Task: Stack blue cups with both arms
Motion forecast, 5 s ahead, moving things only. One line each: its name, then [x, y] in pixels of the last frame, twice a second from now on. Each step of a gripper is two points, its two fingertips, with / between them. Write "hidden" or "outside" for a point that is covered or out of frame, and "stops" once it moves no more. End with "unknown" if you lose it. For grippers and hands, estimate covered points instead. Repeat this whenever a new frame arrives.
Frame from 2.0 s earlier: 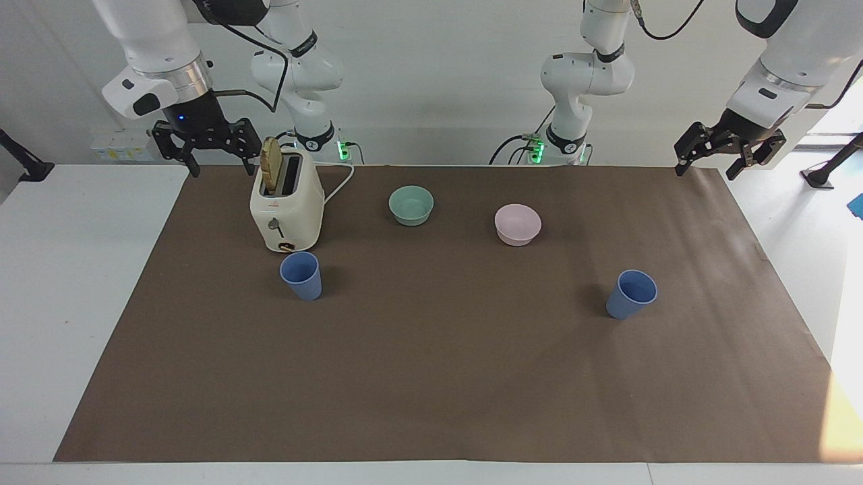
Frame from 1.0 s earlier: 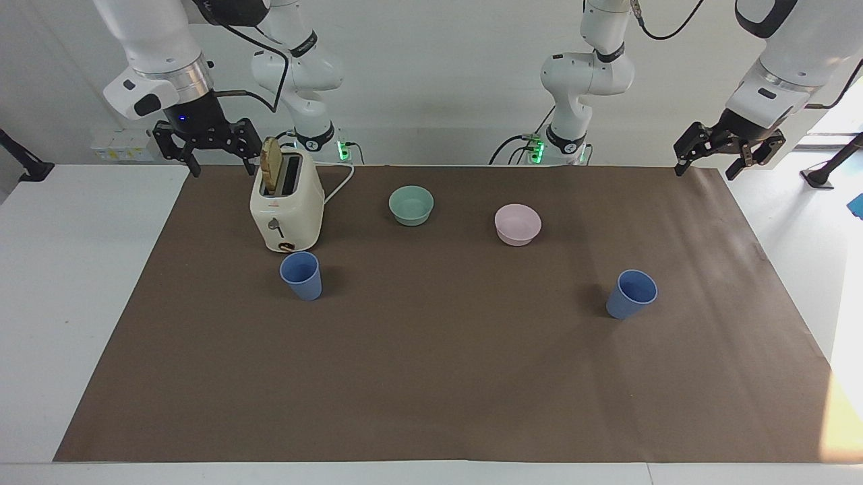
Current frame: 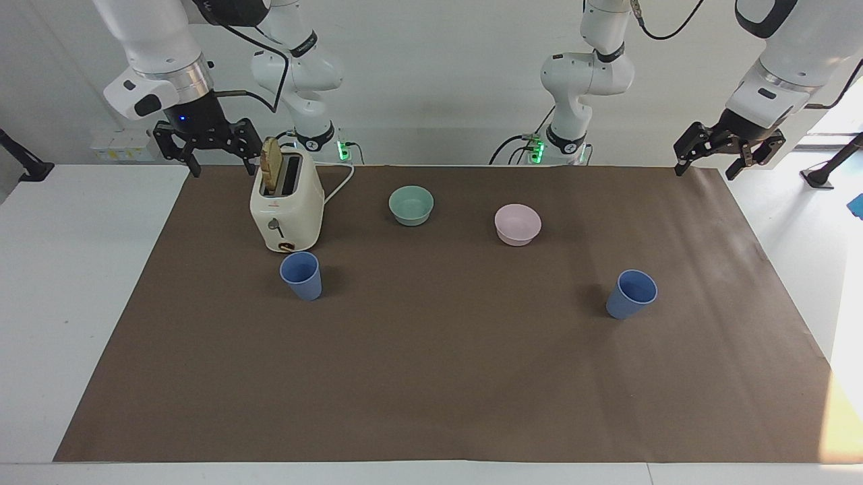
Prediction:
robot's left gripper: [681, 172]/[728, 176] [681, 172]/[728, 176] [681, 172]/[728, 176] [681, 172]/[729, 176] [681, 172]/[729, 176] [682, 175]/[729, 178] [676, 188]/[723, 191] [662, 216]/[707, 220] [661, 228]/[706, 231] [646, 268]/[689, 272] [639, 292]/[680, 295]

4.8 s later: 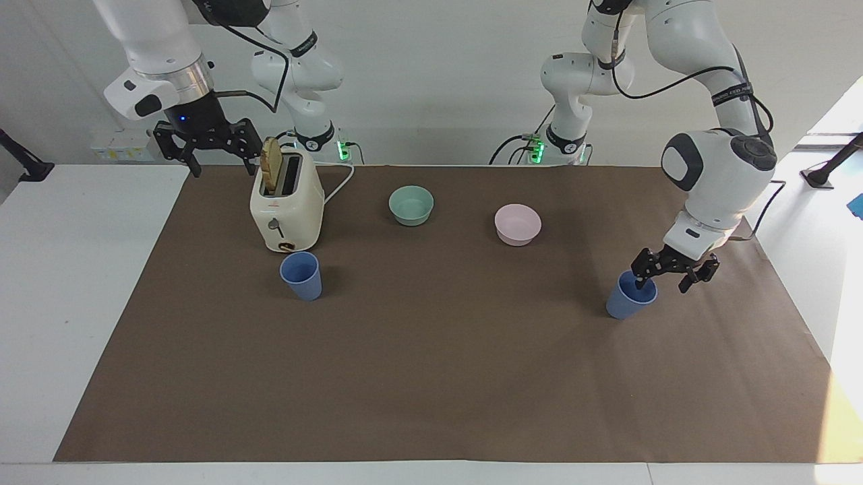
blue cup: [631, 294] [631, 294] [631, 294] [626, 287] [588, 279] [532, 277] [482, 276] stops
robot's left gripper: [641, 288]/[682, 290] [639, 294]/[678, 296] [640, 294]/[655, 295] [647, 287]/[649, 287] [608, 281]/[610, 281] [538, 274]/[540, 274] [495, 276]/[497, 276] [487, 274]/[506, 275] [499, 268]/[537, 270] [588, 231]/[630, 235] [642, 208]/[686, 211]
robot's right gripper: [200, 173]/[251, 172] [200, 173]/[251, 172] [200, 173]/[251, 172] [200, 173]/[251, 172] [200, 173]/[251, 172] [200, 174]/[251, 172] [200, 174]/[251, 172] [200, 174]/[251, 172] [202, 188]/[251, 187] [219, 228]/[265, 227] [248, 271]/[289, 268]

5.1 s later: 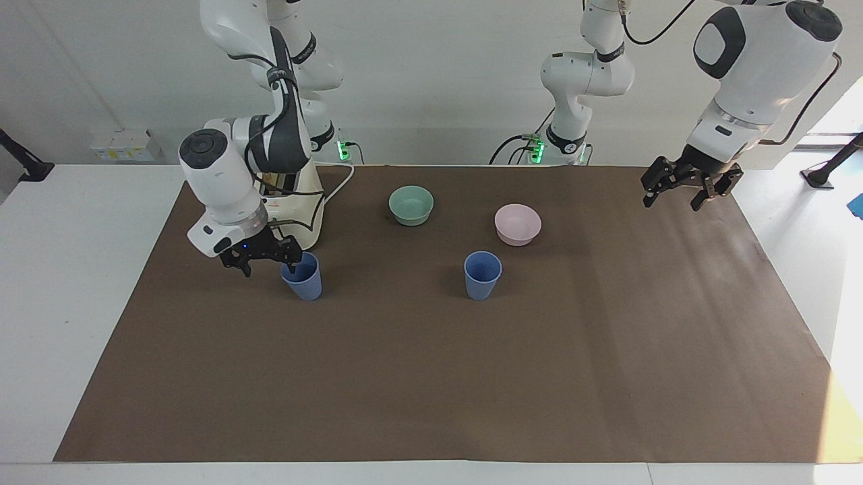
blue cup: [301, 275] [301, 275] [301, 275] [309, 275] [336, 262] [416, 237] [467, 238] [484, 248] [488, 249] [487, 256] [485, 267]
robot's left gripper: [650, 204]/[694, 207] [673, 198]/[719, 201] [672, 192]/[718, 197] stops
robot's right gripper: [250, 273]/[291, 270] [257, 273]/[296, 270] [275, 277]/[291, 275] [291, 278]/[293, 277] [310, 263]/[312, 263] [396, 232]/[398, 232] [450, 228]/[452, 228] [464, 244]/[466, 244] [469, 244]/[471, 244] [469, 251]/[471, 251] [459, 255]/[476, 254]

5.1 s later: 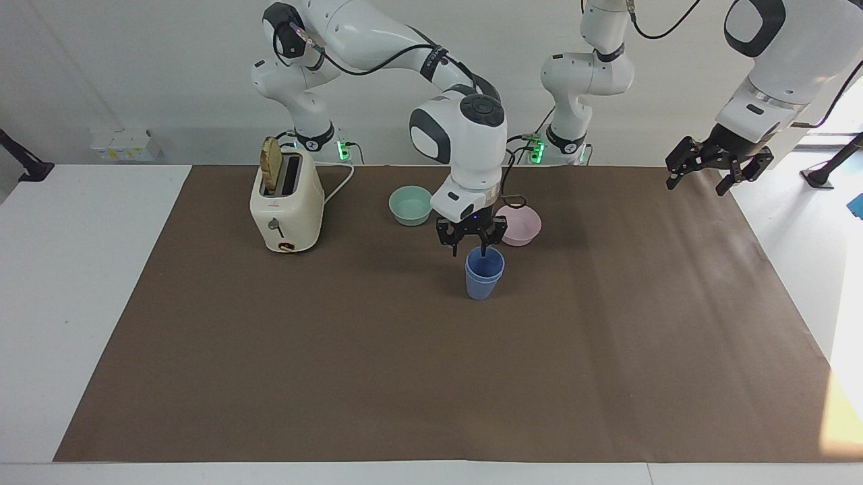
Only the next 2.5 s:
robot's right gripper: [455, 254]/[479, 254] [412, 241]/[454, 244] [313, 207]/[362, 211] [262, 174]/[313, 177] [235, 182]/[284, 182] [235, 185]/[284, 184]

